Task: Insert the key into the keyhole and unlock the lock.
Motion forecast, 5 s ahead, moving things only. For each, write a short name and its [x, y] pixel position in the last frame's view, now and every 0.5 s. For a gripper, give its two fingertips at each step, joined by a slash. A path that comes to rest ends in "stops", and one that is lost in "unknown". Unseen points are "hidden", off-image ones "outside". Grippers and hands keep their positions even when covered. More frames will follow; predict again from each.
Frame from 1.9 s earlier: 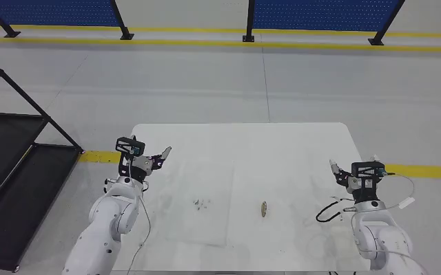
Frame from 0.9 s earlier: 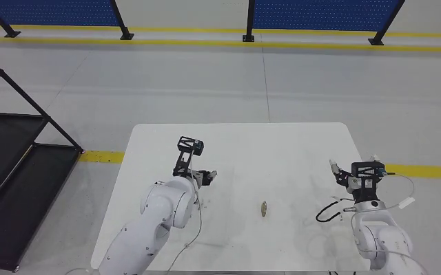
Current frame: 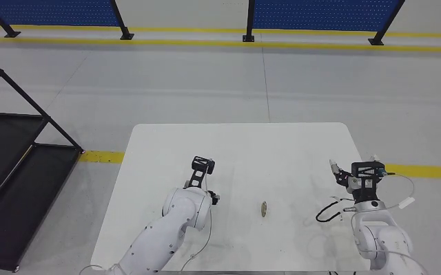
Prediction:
transparent plastic sheet: [201, 202] [201, 202] [201, 202] [201, 202] [201, 202] [201, 202] [198, 202] [196, 200] [191, 196] [184, 188] [203, 195]
robot's left gripper: [184, 187]/[222, 198] [179, 195]/[217, 206] [186, 196]/[209, 202] [190, 197]/[206, 201] [193, 198]/[203, 201] [197, 200]/[197, 200] [196, 200]/[196, 200] [189, 190]/[190, 190] [194, 194]/[194, 194] [181, 182]/[181, 182] [196, 185]/[196, 185]

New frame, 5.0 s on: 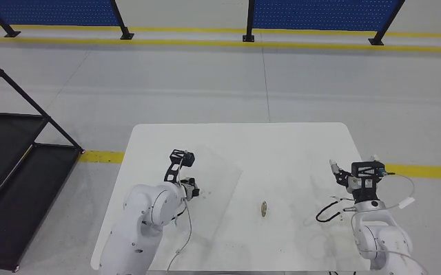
small silver key: hidden hidden [203, 182] [196, 178] [187, 174] stops
transparent plastic sheet: [203, 195] [212, 201] stops
robot's left gripper: [196, 185]/[196, 185] [193, 182]/[193, 182] [204, 180]/[204, 180] [194, 176]/[194, 176] [185, 170]/[185, 170] stops
robot's right gripper: [328, 161]/[375, 158] [328, 161]/[375, 158] [328, 161]/[375, 158] [328, 161]/[375, 158] [328, 161]/[375, 158] [328, 161]/[375, 158] [328, 161]/[375, 158] [317, 162]/[362, 158] [279, 184]/[315, 177] [263, 193]/[297, 184] [261, 197]/[297, 186]

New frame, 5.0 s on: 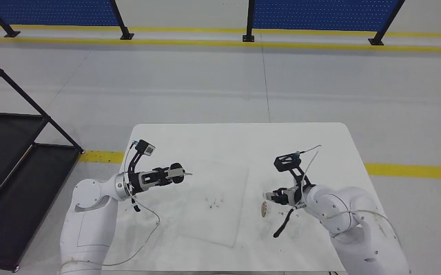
brass padlock: [264, 209] [264, 209] [264, 209] [264, 209] [264, 209] [260, 206] [256, 201] [255, 193] [255, 192] [255, 192] [255, 184]
robot's right gripper: [261, 197]/[297, 186] [249, 208]/[286, 196] [249, 215]/[285, 201] [254, 211]/[271, 204] [256, 212]/[269, 207] [262, 210]/[263, 209] [251, 198]/[252, 198] [249, 191]/[250, 192] [249, 191]/[250, 192] [249, 191]/[250, 192] [250, 182]/[249, 183]

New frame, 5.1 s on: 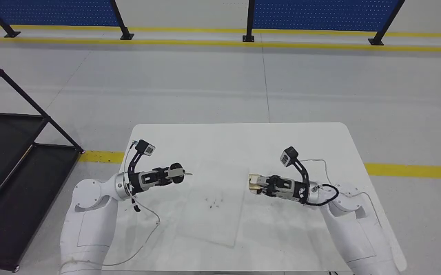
small silver key: [187, 174] [196, 176] [204, 178] [212, 179] [222, 179] [229, 179] [230, 182] [231, 183] [232, 182] stops
brass padlock: [255, 182] [254, 180] [254, 178] [253, 176] [253, 176] [251, 178] [248, 181] [245, 184] stops
robot's left gripper: [185, 170]/[185, 170] [185, 170]/[185, 170] [185, 170]/[185, 170] [214, 176]/[214, 175] [226, 174]/[226, 174] [227, 175]/[227, 175] [228, 178]/[228, 178] [229, 180]/[229, 180] [229, 178]/[229, 178] stops
robot's right gripper: [249, 181]/[249, 181] [249, 172]/[249, 172] [248, 173]/[248, 173] [248, 173]/[248, 173] [248, 173]/[248, 173] [245, 179]/[245, 179] [242, 184]/[242, 184] [240, 182]/[240, 182] stops

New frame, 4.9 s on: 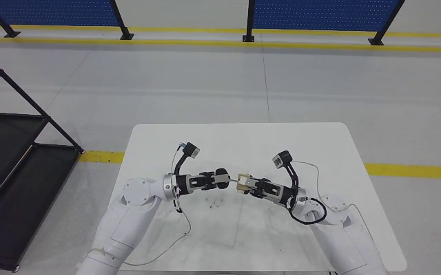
small silver key: [233, 180] [233, 180] [233, 180] [232, 179] [224, 174] [216, 170] [213, 167] [213, 165] [213, 164] [217, 163] [220, 169]
robot's left gripper: [230, 176]/[230, 176] [231, 177]/[231, 177] [231, 177]/[231, 177] [231, 177]/[231, 177] [222, 173]/[222, 173] [218, 173]/[218, 173] [213, 164]/[214, 164] [215, 162]/[215, 163] [214, 165]/[214, 165] [214, 162]/[214, 162] [220, 175]/[220, 175]

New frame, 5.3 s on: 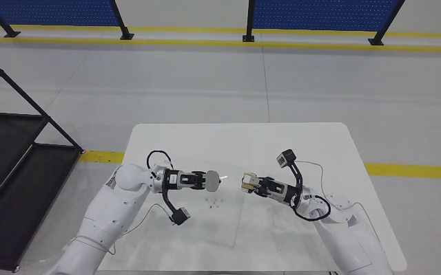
small silver key: [222, 178] [221, 183] [219, 190] [220, 192] [223, 192] [224, 192] [223, 191] [223, 191] [224, 193] stops
brass padlock: [249, 182] [250, 178] [247, 187] [243, 190] [239, 190] [237, 190] stops
robot's left gripper: [221, 182]/[221, 182] [221, 185]/[221, 185] [216, 195]/[216, 195] [220, 198]/[220, 198] [222, 197]/[222, 197] [222, 196]/[222, 196] [222, 195]/[222, 195] [222, 195]/[222, 195] [224, 200]/[224, 200] stops
robot's right gripper: [242, 179]/[242, 179] [243, 176]/[243, 177] [241, 186]/[241, 186] [234, 188]/[235, 188] [232, 189]/[233, 190] [230, 189]/[230, 189] [229, 190]/[229, 190] [228, 190]/[228, 191] [229, 189]/[229, 189] [229, 190]/[230, 190] [230, 193]/[230, 194]

